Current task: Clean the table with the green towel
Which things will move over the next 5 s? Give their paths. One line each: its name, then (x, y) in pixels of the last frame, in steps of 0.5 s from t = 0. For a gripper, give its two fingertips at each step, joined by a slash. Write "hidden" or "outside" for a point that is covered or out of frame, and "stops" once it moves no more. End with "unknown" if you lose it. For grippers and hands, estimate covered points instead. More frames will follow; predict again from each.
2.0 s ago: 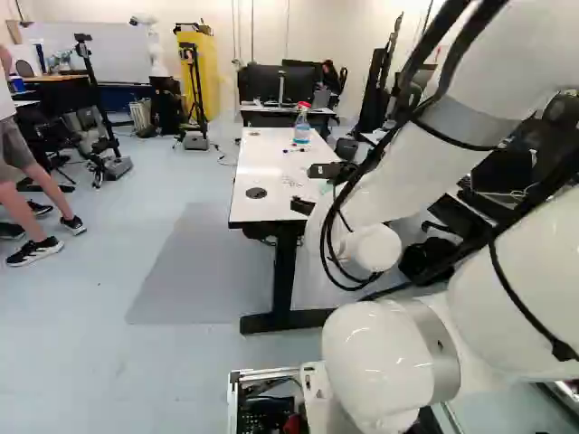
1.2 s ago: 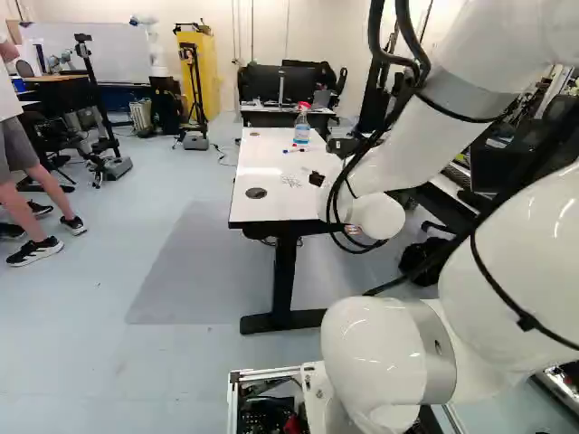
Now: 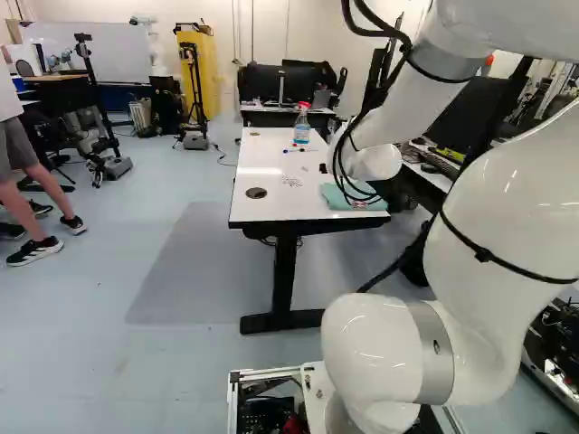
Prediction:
green towel: (353, 196) (353, 196) (353, 196) (353, 196) (353, 196) (353, 196) (349, 193) (349, 193) (348, 187) (337, 183) (323, 179)
robot's right gripper: (326, 171)/(361, 174) (327, 175)/(361, 179) (328, 184)/(362, 188) (329, 186)/(363, 191) (329, 187)/(362, 191) (329, 191)/(360, 195) (339, 195)/(348, 196) (342, 189)/(348, 190) (343, 181)/(348, 182) (332, 175)/(337, 176) (319, 173)/(324, 173)

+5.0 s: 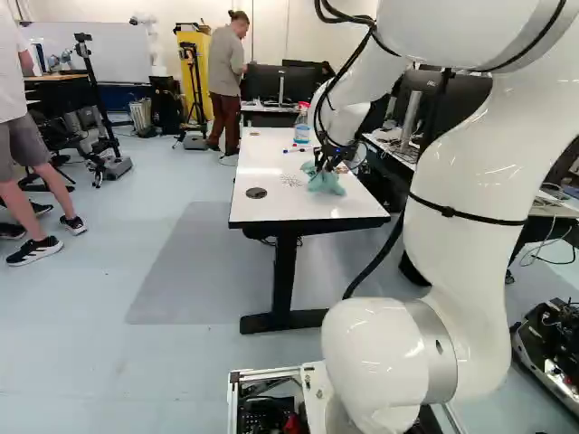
green towel: (323, 179) (309, 178) (302, 178) (303, 184) (301, 187) (302, 188) (302, 188) (301, 185) (298, 180) (291, 177) (283, 178)
robot's right gripper: (319, 173)/(324, 173) (305, 171)/(310, 171) (298, 171)/(303, 171) (298, 178)/(303, 178) (297, 184)/(302, 184) (297, 186)/(302, 186) (298, 189)/(303, 189) (296, 185)/(301, 185) (294, 180)/(298, 180) (286, 176)/(290, 176) (275, 177)/(280, 176)

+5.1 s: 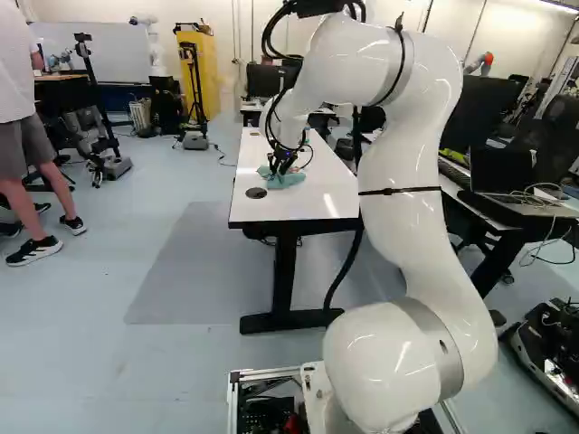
green towel: (281, 178) (280, 183) (289, 186) (301, 185) (303, 181) (295, 177) (286, 177) (281, 181) (286, 184) (293, 187) (300, 189)
robot's right gripper: (274, 177)/(279, 177) (275, 183)/(280, 182) (285, 186)/(289, 186) (296, 186)/(301, 185) (297, 181)/(302, 181) (289, 176)/(294, 176) (279, 176)/(283, 176) (274, 180)/(279, 180) (279, 185)/(284, 185) (291, 189)/(296, 189) (295, 188)/(300, 188)

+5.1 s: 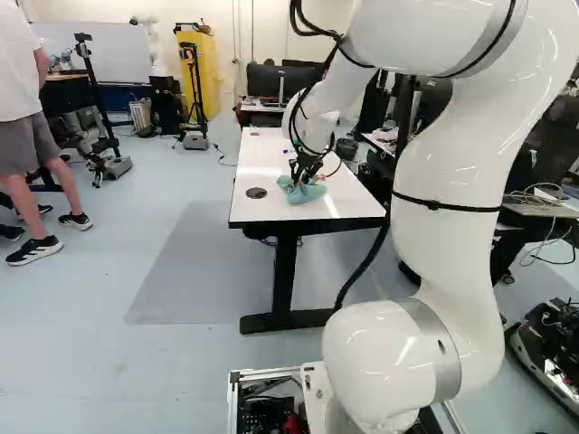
green towel: (301, 190) (303, 191) (304, 192) (306, 189) (311, 180) (316, 174) (321, 168) (318, 162) (313, 161) (311, 165) (310, 169)
robot's right gripper: (296, 186)/(301, 186) (297, 182)/(302, 182) (300, 187)/(305, 187) (301, 184)/(306, 184) (310, 171)/(315, 171) (317, 165)/(322, 165) (320, 161)/(325, 161) (316, 156)/(320, 156) (310, 153)/(314, 153) (309, 159)/(313, 160) (308, 167)/(312, 167)

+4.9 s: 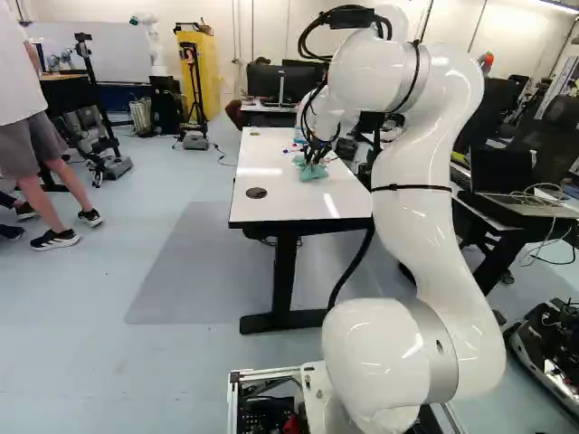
green towel: (310, 169) (310, 170) (310, 172) (310, 172) (310, 170) (305, 167) (299, 165) (295, 168) (300, 172) (309, 173) (313, 170)
robot's right gripper: (308, 165)/(312, 165) (307, 169)/(312, 170) (308, 170)/(312, 170) (308, 172)/(312, 172) (307, 169)/(311, 169) (303, 165)/(307, 165) (293, 164)/(297, 164) (290, 167)/(294, 167) (295, 171)/(299, 171) (305, 172)/(309, 172) (312, 170)/(317, 170)

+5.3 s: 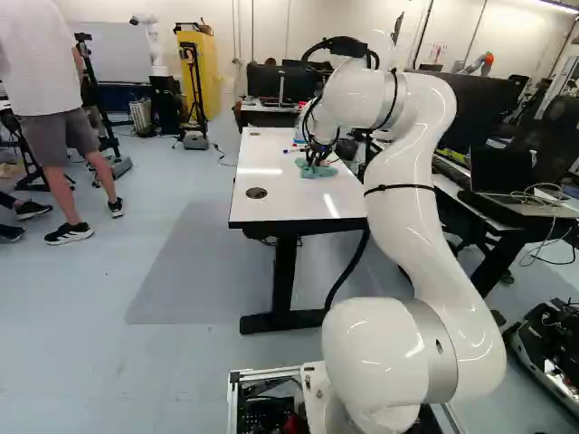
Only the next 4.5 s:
green towel: (316, 168) (308, 165) (299, 166) (297, 170) (301, 172) (305, 174) (309, 177) (311, 178) (311, 180) (313, 183)
robot's right gripper: (310, 167)/(314, 167) (302, 164)/(306, 164) (294, 165)/(298, 165) (292, 169)/(296, 169) (294, 174)/(298, 174) (300, 174)/(305, 174) (304, 172)/(309, 172) (306, 175)/(311, 175) stops

